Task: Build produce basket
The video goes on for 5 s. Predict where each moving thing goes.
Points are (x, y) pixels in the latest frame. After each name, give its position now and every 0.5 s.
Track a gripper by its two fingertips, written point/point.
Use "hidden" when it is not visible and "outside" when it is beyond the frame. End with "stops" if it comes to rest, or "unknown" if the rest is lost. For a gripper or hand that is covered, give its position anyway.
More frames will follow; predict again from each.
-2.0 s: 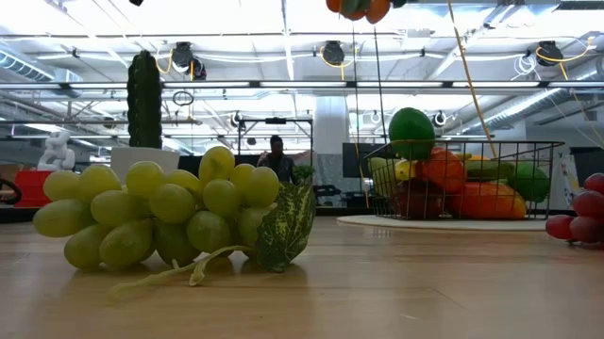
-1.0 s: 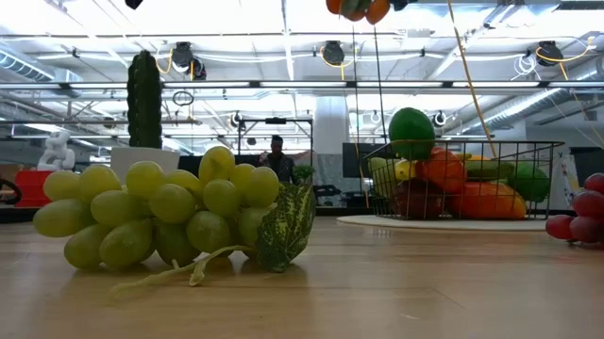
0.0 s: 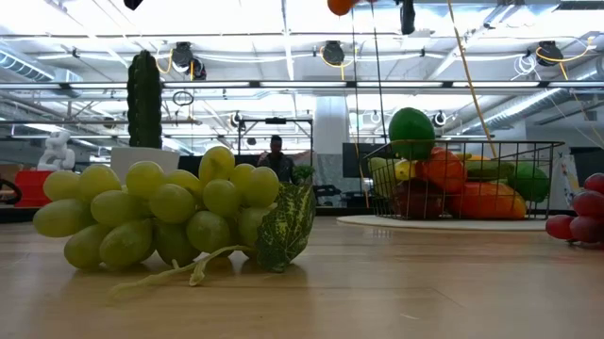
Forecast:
small orange tangerine cluster: (348, 1) (343, 2) (385, 38) (442, 94) (485, 111) (504, 129) (507, 149) (503, 153) stops
robot's left gripper: outside outside outside (217, 33)/(218, 32) (225, 32)/(226, 30) (226, 32)/(227, 30) (237, 11)/(237, 9) outside outside outside (65, 62)/outside
robot's right gripper: outside outside (387, 28)/(387, 29) (435, 85)/(436, 85) (466, 110)/(467, 110) (503, 117)/(504, 117) (485, 137)/(498, 135) (449, 115)/(481, 124) (436, 54)/(456, 80) (451, 16)/(462, 54) outside/(447, 40)

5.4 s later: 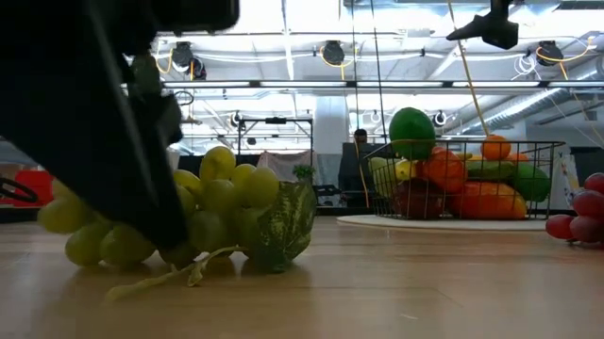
green grape bunch: (177, 213) (210, 208) (216, 206) (254, 168) (336, 73) (280, 15) (275, 10) (289, 11) (265, 6) (257, 4) (285, 14)
robot's left gripper: (168, 241)/(117, 207) (196, 258)/(182, 256) (223, 260)/(223, 261) (282, 135)/(282, 134) (300, 7)/(300, 6) outside outside outside outside outside outside
robot's right gripper: outside/(448, 38) outside/(448, 38) outside/(448, 38) outside/(449, 36) outside/(445, 36) outside/(444, 36) outside/(423, 17) outside/(414, 20) outside/(393, 13) outside/(386, 12) outside/(387, 12)

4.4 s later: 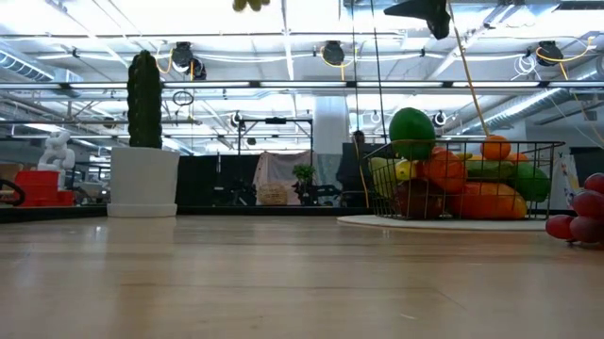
green grape bunch: (251, 2) (282, 14) (294, 12) hidden (363, 18) (388, 83) (404, 97) (397, 118) (398, 126) (395, 154) (395, 154)
robot's left gripper: outside outside outside outside outside (391, 20)/(391, 20) (401, 38)/(401, 38) (400, 61)/(400, 61) (401, 68)/(404, 64) (397, 63)/(407, 47) (364, 41)/(371, 28)
robot's right gripper: outside/(386, 12) outside/(386, 15) outside outside outside outside outside outside outside outside outside

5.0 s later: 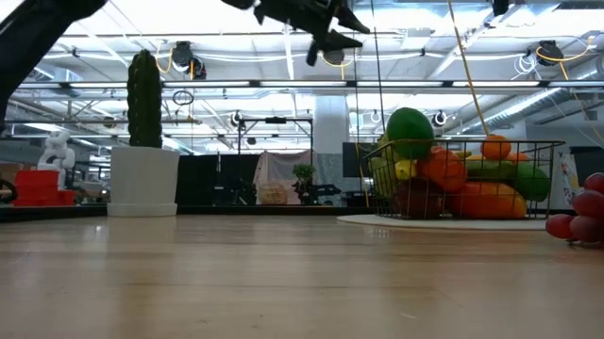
red grape bunch: (593, 213) (593, 213) (593, 213) (593, 213) (593, 213) (593, 213) (586, 212) (580, 211) (576, 210) stops
robot's left gripper: (364, 41)/(371, 28) (360, 5)/outside outside outside outside outside outside outside outside outside outside
robot's right gripper: outside outside outside outside outside outside (588, 218)/(589, 219) outside outside outside outside

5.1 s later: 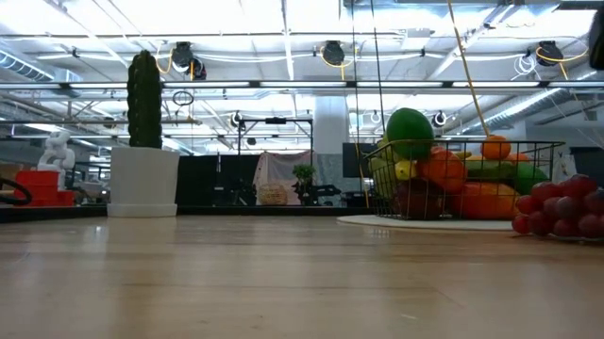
red grape bunch: (573, 209) (573, 209) (572, 209) (568, 209) (550, 210) (541, 207) (545, 194) (548, 181) (537, 125) hidden hidden
robot's right gripper: outside outside outside outside outside outside outside (599, 163)/(599, 163) (556, 55)/(556, 55) outside outside

